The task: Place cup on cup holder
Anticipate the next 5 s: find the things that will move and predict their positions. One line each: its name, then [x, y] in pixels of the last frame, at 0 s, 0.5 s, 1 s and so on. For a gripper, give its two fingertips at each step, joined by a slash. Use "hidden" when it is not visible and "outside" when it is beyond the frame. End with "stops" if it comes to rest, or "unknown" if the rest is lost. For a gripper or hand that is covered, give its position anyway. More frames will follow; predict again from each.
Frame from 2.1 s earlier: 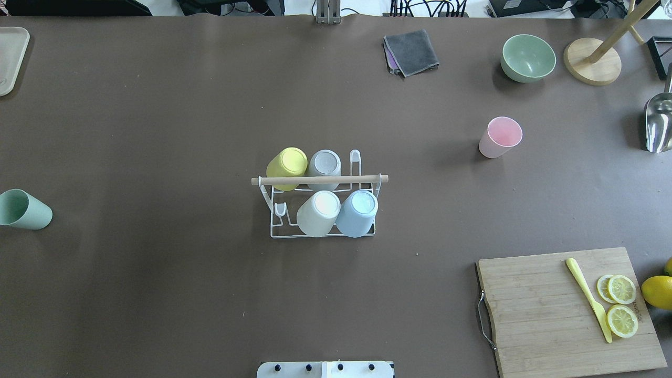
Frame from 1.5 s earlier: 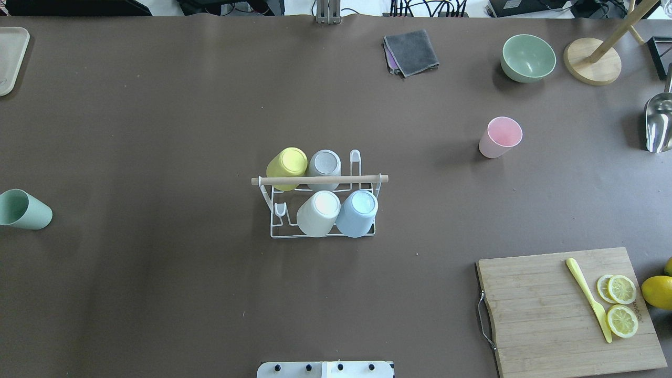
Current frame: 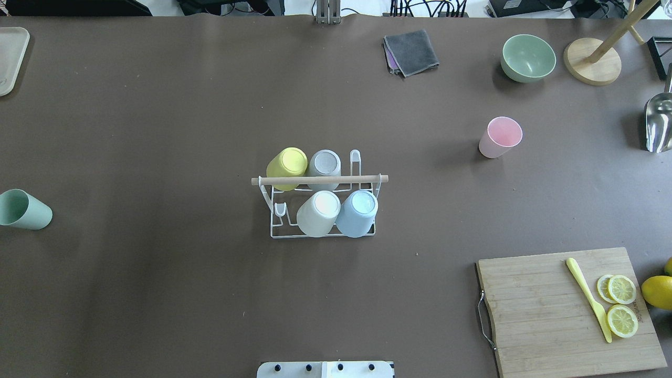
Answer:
robot's left gripper: outside outside outside outside outside outside outside outside outside/[12, 138] [3, 151]/[40, 157] outside/[35, 162]
robot's right gripper: outside outside outside [625, 138]/[663, 119] [569, 143]/[604, 118] [540, 135]/[570, 109] [517, 125]/[544, 98] [497, 130]/[519, 100] [485, 138]/[502, 106] [484, 144]/[495, 112] [482, 151]/[489, 119]

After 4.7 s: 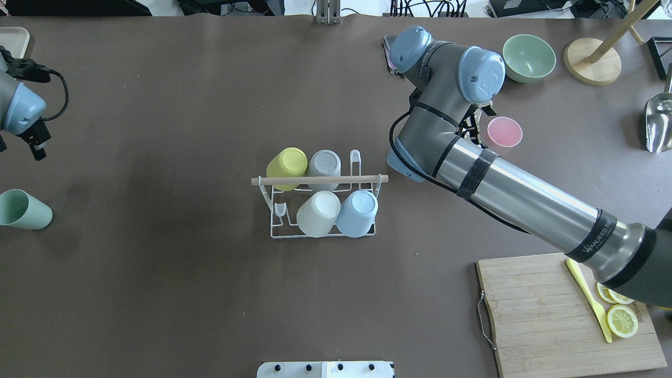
pink cup: [501, 138] [501, 138] [501, 138] [505, 139] [506, 139] [506, 138] [507, 137] [508, 137] [510, 138] stops
robot's left gripper: [2, 152]/[39, 159] [0, 157]/[36, 167] [4, 173]/[42, 180] [13, 188]/[51, 194] [16, 199]/[53, 206] [21, 206]/[58, 214] [22, 209]/[58, 218] stops
robot's right gripper: [483, 149]/[492, 117] [481, 153]/[487, 121] [482, 156]/[488, 124] [487, 159]/[492, 127] [490, 160]/[494, 128] [496, 158]/[498, 127] [499, 158]/[500, 128] [503, 160]/[503, 130] [505, 162]/[505, 132] stops

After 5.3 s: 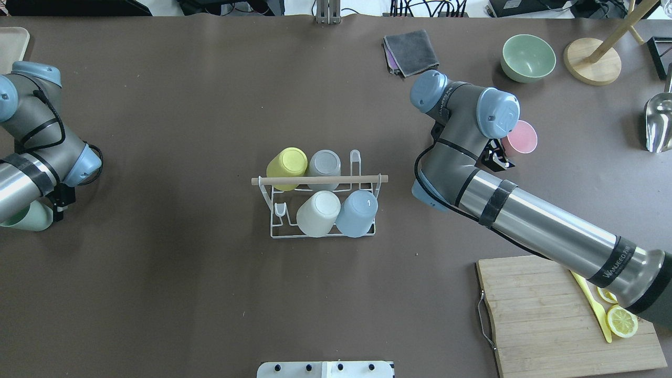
mint green cup: [24, 211] [24, 211] [26, 212] [26, 213] [14, 201] [1, 168] [2, 121] [33, 88] [81, 65] [124, 45] [131, 55]
pink cup: [516, 140] [519, 142] [522, 142] [526, 135] [537, 119] [546, 105] hidden hidden hidden [527, 119] [512, 101]
robot's left gripper: [19, 212]/[55, 221] [19, 212]/[55, 221] [21, 213]/[54, 222] [24, 215]/[51, 222] [9, 207]/[37, 215] outside/[4, 179] outside/[6, 133] [15, 70]/[38, 87] [76, 33]/[100, 50] [130, 32]/[149, 50] [140, 65]/[153, 85]
robot's right gripper: [510, 165]/[510, 135] [513, 166]/[513, 137] [515, 163]/[514, 138] [520, 155]/[519, 130] [527, 140]/[527, 116] [540, 124]/[544, 98] [554, 127]/[565, 100] [530, 128]/[542, 105] [514, 135]/[526, 114] [502, 133]/[514, 113] [485, 119]/[493, 97]

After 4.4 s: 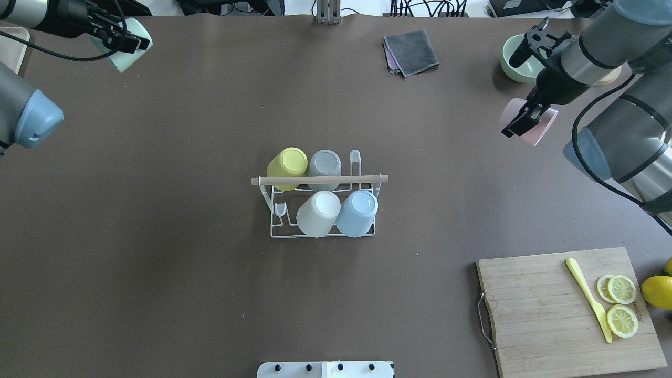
mint green cup: [123, 44] [130, 54] [138, 63] [170, 84] [212, 115] [230, 148] [248, 173] [264, 180] [270, 181] [273, 184] [274, 188]
pink cup: [529, 121] [514, 103] [498, 85] [487, 67] [475, 61] [455, 79] [445, 93] [442, 98] [412, 94] [385, 101] [369, 117]
robot's left gripper: [126, 29]/[146, 46] [141, 64]/[154, 84] [144, 58]/[154, 81] [169, 53]/[183, 76] [215, 97]/[234, 120] [227, 131]/[249, 154] [243, 151]/[265, 173] [258, 155]/[281, 176] [265, 156]/[288, 176] [268, 160]/[290, 181] [271, 169]/[293, 190]
robot's right gripper: [504, 134]/[516, 114] [486, 121]/[494, 100] [477, 102]/[484, 78] [464, 74]/[476, 49] [453, 60]/[465, 37] [431, 76]/[441, 50] [421, 103]/[428, 72] [421, 107]/[426, 72] [391, 101]/[395, 68] [356, 114]/[361, 81] [341, 138]/[346, 106]

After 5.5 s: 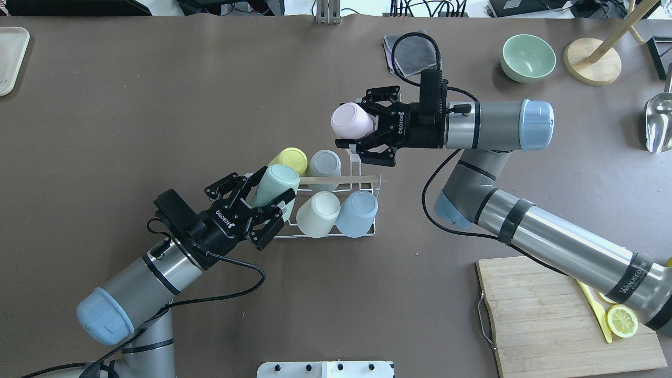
mint green cup: [275, 192] [276, 196] [280, 211] stops
pink cup: [355, 127] [352, 135] [353, 140] [355, 147] [356, 159] [356, 163] stops
robot's left gripper: [270, 170]/[292, 190] [270, 172]/[292, 192] [265, 171]/[292, 195] [259, 169]/[291, 198] [248, 148]/[280, 177] [238, 129]/[267, 161] [212, 118]/[234, 151] [152, 96]/[174, 123] [69, 104]/[104, 118] outside/[38, 126] outside
robot's right gripper: [334, 140]/[339, 108] [332, 148]/[336, 117] [334, 154]/[338, 123] [335, 156]/[339, 124] [335, 157]/[339, 125] [338, 164]/[343, 122] [345, 151]/[351, 110] [361, 116]/[368, 78] [378, 93]/[389, 61] [424, 77]/[444, 55] [470, 70]/[496, 54]

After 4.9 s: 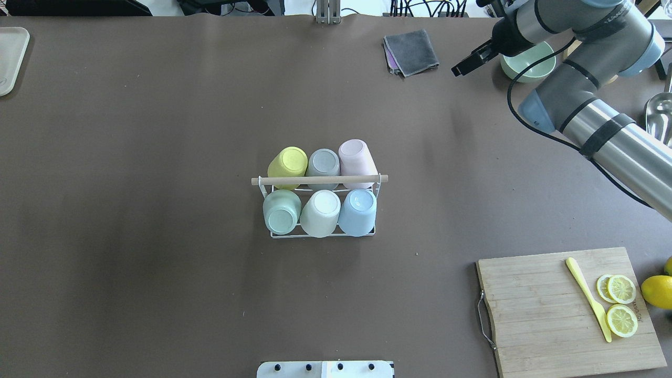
robot's right gripper: [453, 72]/[477, 54] [513, 81]/[546, 69] [626, 119]/[668, 113] outside outside outside outside outside outside stops

